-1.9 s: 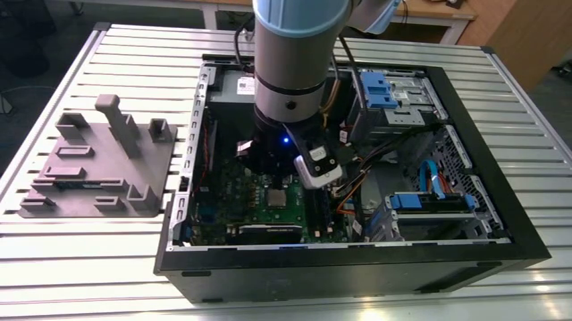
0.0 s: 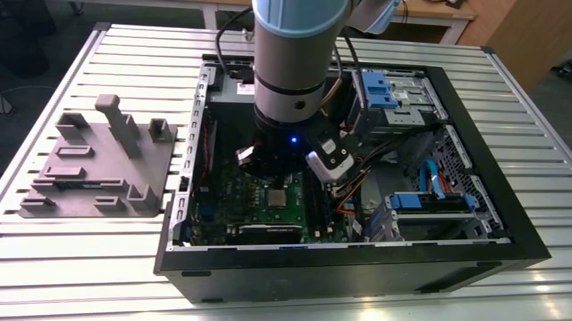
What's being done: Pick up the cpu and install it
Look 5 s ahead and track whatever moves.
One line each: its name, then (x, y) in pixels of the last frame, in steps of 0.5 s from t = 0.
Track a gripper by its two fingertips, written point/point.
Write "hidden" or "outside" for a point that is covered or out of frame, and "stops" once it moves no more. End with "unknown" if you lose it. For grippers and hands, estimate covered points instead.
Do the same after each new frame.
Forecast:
gripper: (282, 189)/(282, 189) (285, 188)/(285, 188) (289, 184)/(289, 184) (290, 182)/(290, 182) (289, 176)/(289, 176) (289, 177)/(289, 177) (289, 177)/(289, 177) (293, 175)/(293, 175) stops

